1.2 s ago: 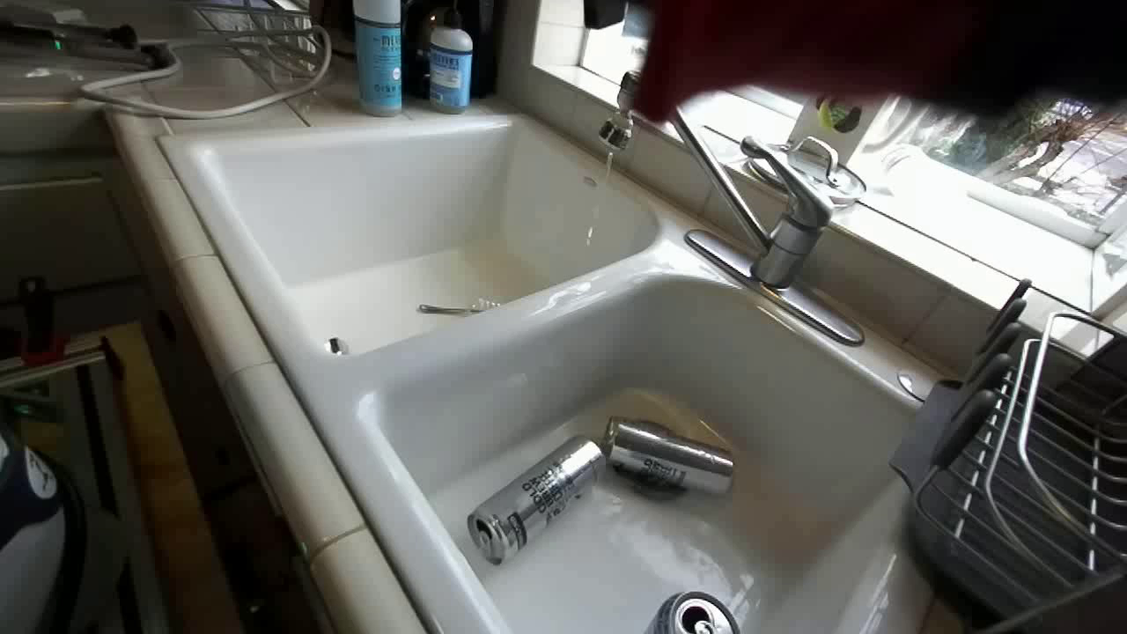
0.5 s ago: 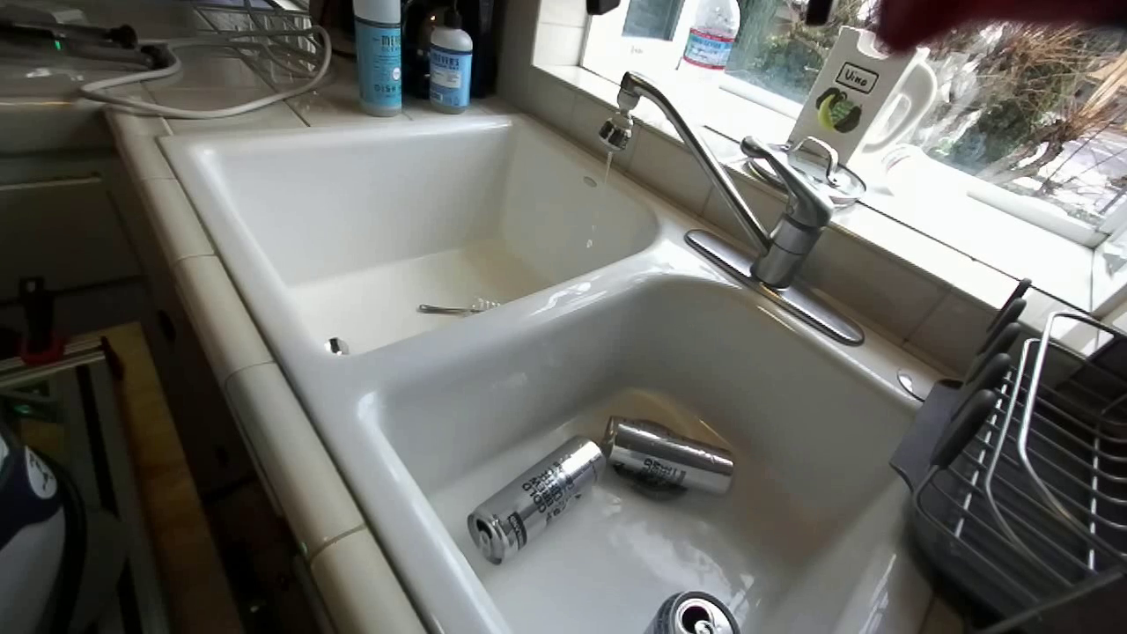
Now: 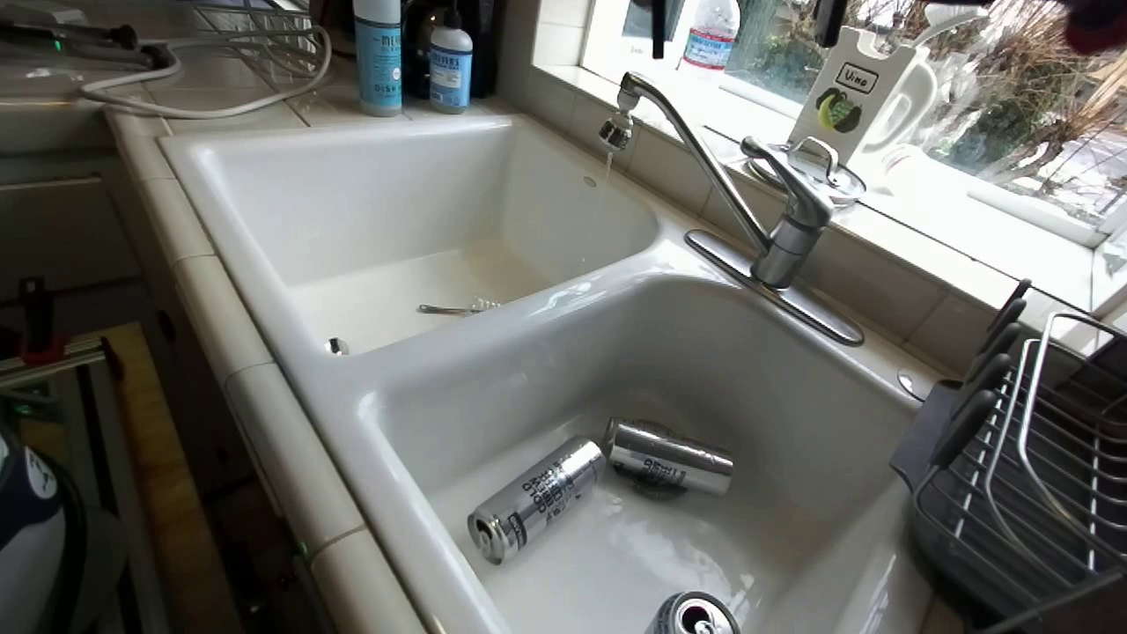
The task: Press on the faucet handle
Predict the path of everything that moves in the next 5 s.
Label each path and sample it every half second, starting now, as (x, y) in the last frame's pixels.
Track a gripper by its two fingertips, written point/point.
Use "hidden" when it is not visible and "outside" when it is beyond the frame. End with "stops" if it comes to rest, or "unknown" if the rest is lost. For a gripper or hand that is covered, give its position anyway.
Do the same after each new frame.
gripper: (823, 44)/(669, 59) (858, 105)/(756, 132) (844, 108)/(749, 133) (794, 103)/(709, 129) (780, 125)/(699, 159) (777, 132)/(690, 165) (764, 146)/(678, 177) (766, 146)/(681, 179) (757, 147)/(676, 179) (750, 154)/(671, 177) (748, 166)/(672, 185)

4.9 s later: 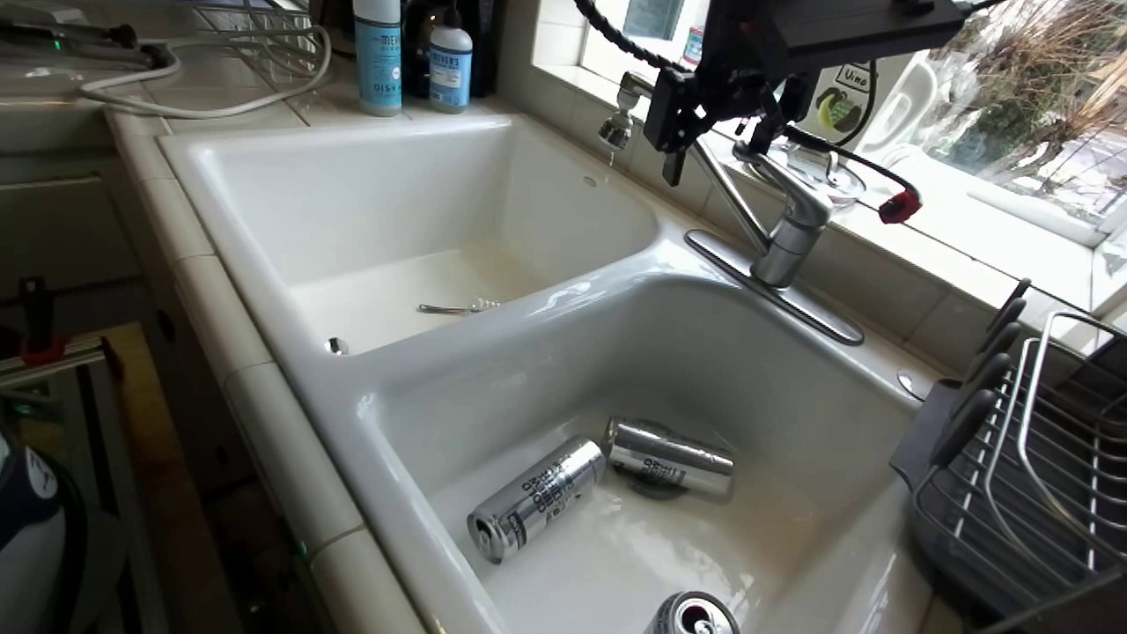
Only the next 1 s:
gripper: (748, 164)/(672, 183) (771, 144)/(696, 173) (775, 102)/(702, 139)

